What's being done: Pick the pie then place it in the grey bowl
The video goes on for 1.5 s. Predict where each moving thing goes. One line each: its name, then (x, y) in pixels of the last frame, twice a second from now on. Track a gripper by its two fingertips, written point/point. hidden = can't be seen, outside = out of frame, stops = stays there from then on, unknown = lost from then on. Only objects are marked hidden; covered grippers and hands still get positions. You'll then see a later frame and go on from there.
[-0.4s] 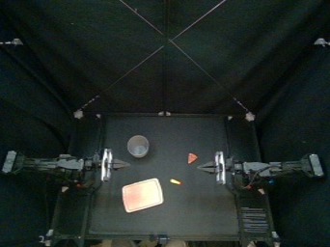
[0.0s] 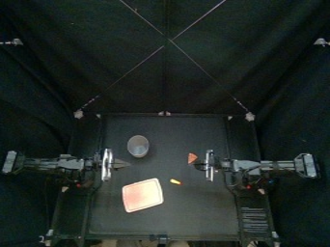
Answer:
right gripper: (189, 163)/(189, 165) (190, 152)/(188, 166) (190, 154)/(190, 165) (189, 156)/(192, 164)

